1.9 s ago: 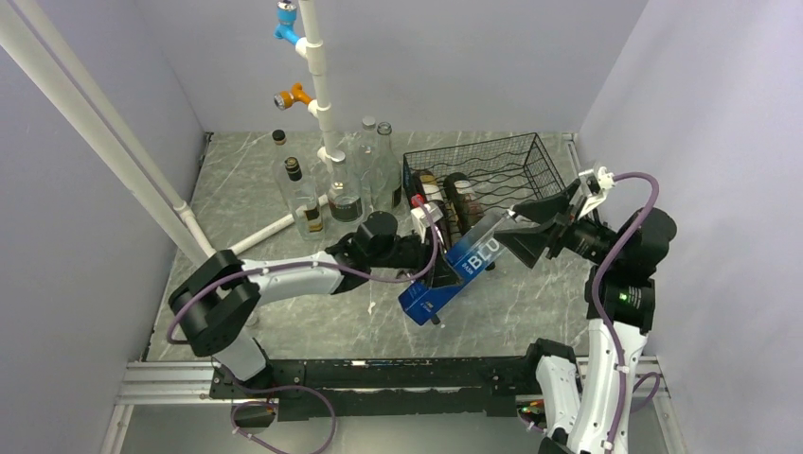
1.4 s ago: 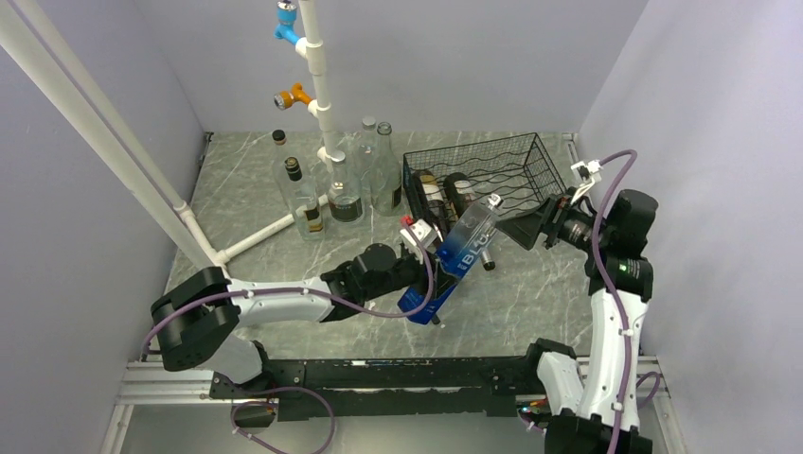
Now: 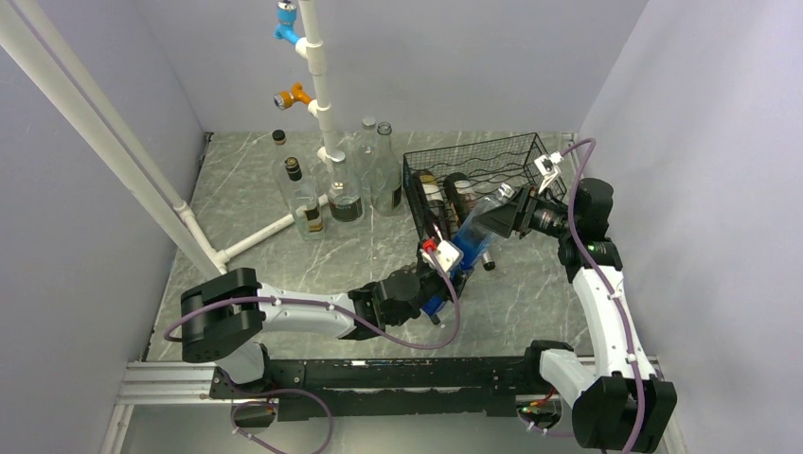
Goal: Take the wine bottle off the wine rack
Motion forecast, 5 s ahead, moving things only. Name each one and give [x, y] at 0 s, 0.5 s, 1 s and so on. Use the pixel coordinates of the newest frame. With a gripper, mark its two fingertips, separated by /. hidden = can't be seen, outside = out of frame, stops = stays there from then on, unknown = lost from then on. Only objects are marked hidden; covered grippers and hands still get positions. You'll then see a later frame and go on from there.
blue square glass bottle: [462, 253] [460, 253] [452, 257] [427, 257] [401, 237] [376, 217] [367, 208] [363, 202] [364, 203] [371, 207] [371, 207]
robot's left gripper: [453, 250]/[474, 267] [455, 246]/[482, 272] [438, 246]/[467, 272] [378, 247]/[408, 275] [351, 254]/[384, 278] [340, 262]/[374, 281] stops
robot's right gripper: [474, 217]/[482, 214] [468, 216]/[476, 211] [451, 226]/[457, 215] [418, 240]/[417, 221] [381, 226]/[380, 206] [357, 206]/[360, 186] [346, 192]/[351, 173] [343, 188]/[349, 169] [346, 193]/[351, 174] [348, 194]/[354, 166] [351, 188]/[358, 155]

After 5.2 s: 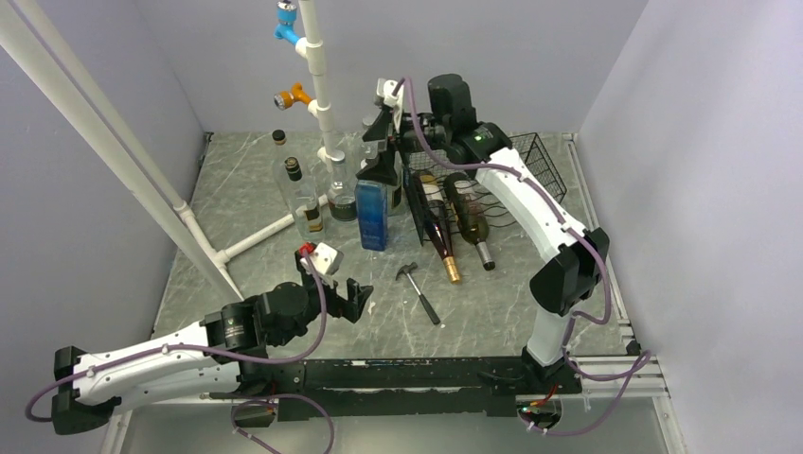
robot's left gripper: [339, 266]/[372, 286] [355, 248]/[386, 273] [380, 242]/[407, 267] [386, 255]/[412, 273] [379, 264]/[406, 279] [373, 264]/[400, 278] stops
robot's right gripper: [357, 175]/[362, 140] [411, 185]/[415, 145] [450, 233]/[460, 197] [464, 256]/[482, 235] [470, 254]/[493, 237] [471, 250]/[495, 235] [470, 248]/[495, 236] [469, 252]/[491, 243] [466, 250]/[485, 243] stops

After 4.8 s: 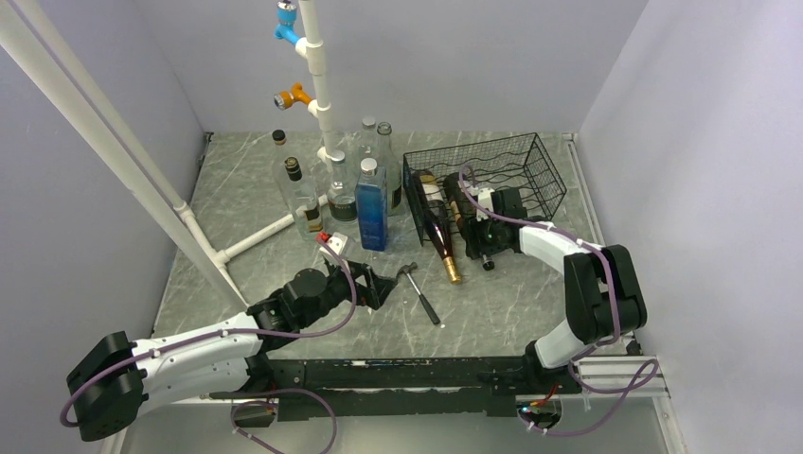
dark green wine bottle: [468, 214] [467, 214] [468, 213] [473, 220] [480, 228] [487, 236] [494, 244] [497, 249] [496, 252] [492, 255] [464, 272]
robot's left gripper: [368, 266]/[396, 279] [369, 266]/[396, 278] [369, 265]/[396, 278] [369, 265]/[396, 278] [369, 265]/[396, 278] [369, 265]/[396, 277] [369, 264]/[395, 277] [374, 268]/[399, 287] [378, 270]/[401, 292] [383, 268]/[404, 293] [387, 263]/[407, 288]
robot's right gripper: [467, 253]/[484, 247] [470, 253]/[483, 249] [474, 252]/[484, 249] [484, 259]/[493, 256] [495, 266]/[504, 262] [509, 275]/[518, 270] [520, 283]/[528, 277] [530, 286]/[537, 278] [536, 285]/[542, 276] [535, 284]/[539, 273] [514, 285]/[514, 273]

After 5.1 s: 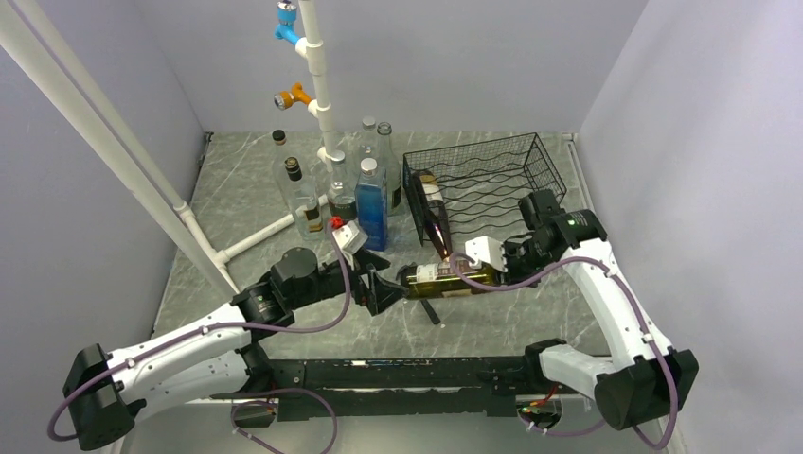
dark green wine bottle: [454, 278] [438, 307] [432, 310] [429, 312] [427, 313] [427, 314] [424, 314] [420, 311] [413, 304] [408, 298] [408, 294]
robot's left gripper: [390, 263]/[409, 289] [406, 277]/[420, 298] [426, 292]/[433, 309] [437, 301]/[438, 313] [438, 307]/[438, 317] [440, 310]/[439, 317] [437, 313]/[437, 320] [430, 307]/[432, 319] [420, 300]/[425, 315] [414, 292]/[422, 310] [411, 285]/[423, 305]
robot's right gripper: [509, 285]/[507, 273] [491, 290]/[485, 278] [483, 286]/[477, 274] [480, 286]/[474, 275] [478, 287]/[472, 275] [480, 291]/[469, 272] [478, 296]/[461, 257] [485, 299]/[476, 254] [480, 294]/[481, 249] [478, 285]/[481, 244] [476, 277]/[481, 240]

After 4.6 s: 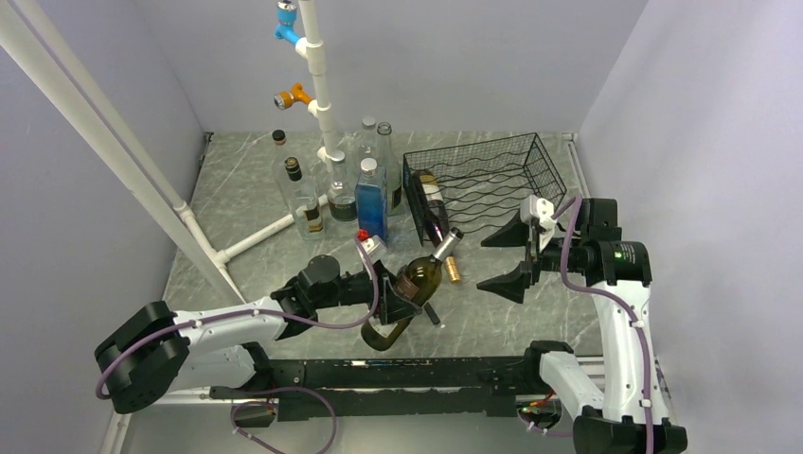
dark green wine bottle: [406, 297] [409, 293] [410, 290] [417, 286] [423, 281] [427, 278] [430, 279] [432, 284] [435, 294] [439, 303] [433, 305]
robot's left gripper: [412, 290]/[421, 309] [410, 284]/[423, 305] [410, 280]/[428, 302] [412, 278]/[434, 300] [417, 270]/[442, 291] [420, 268]/[446, 287] [423, 268]/[455, 293] [427, 266]/[452, 291] [437, 275]/[457, 300] [448, 285]/[459, 305] [442, 288]/[455, 310]
robot's right gripper: [477, 283]/[481, 243] [476, 275]/[481, 240] [474, 264]/[477, 236] [456, 259]/[456, 236] [444, 249]/[443, 232] [441, 236]/[441, 230] [442, 237]/[442, 231] [440, 246]/[440, 238] [436, 258]/[435, 249] [436, 267]/[435, 258] [437, 279]/[432, 248]

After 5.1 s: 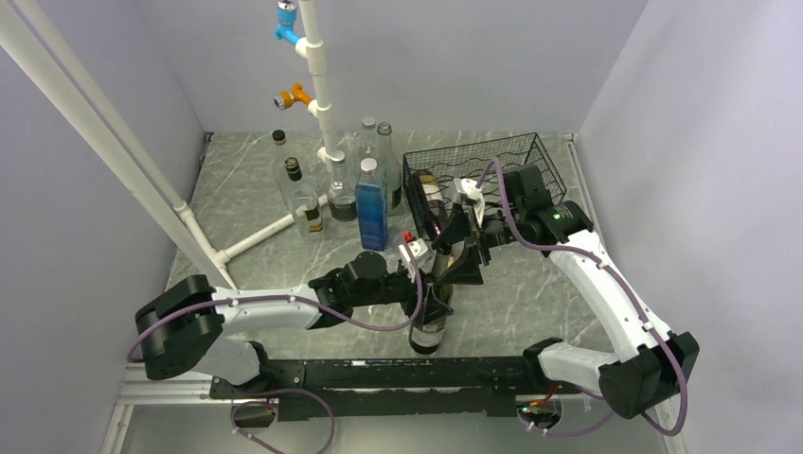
dark green wine bottle: [432, 305] [413, 297] [391, 282] [368, 268] [346, 253] [334, 243] [325, 235] [325, 235] [325, 236] [326, 236] [332, 238]
robot's left gripper: [439, 287]/[452, 310] [420, 278]/[434, 303] [392, 262]/[412, 287] [362, 246]/[387, 268] [332, 229]/[363, 245] [310, 217]/[343, 225] [309, 216]/[340, 220] [312, 217]/[342, 220] [310, 220]/[340, 220] [308, 219]/[343, 218] [311, 219]/[347, 223]
robot's right gripper: [437, 280]/[432, 247] [457, 276]/[451, 236] [468, 276]/[469, 240] [467, 266]/[473, 232] stops

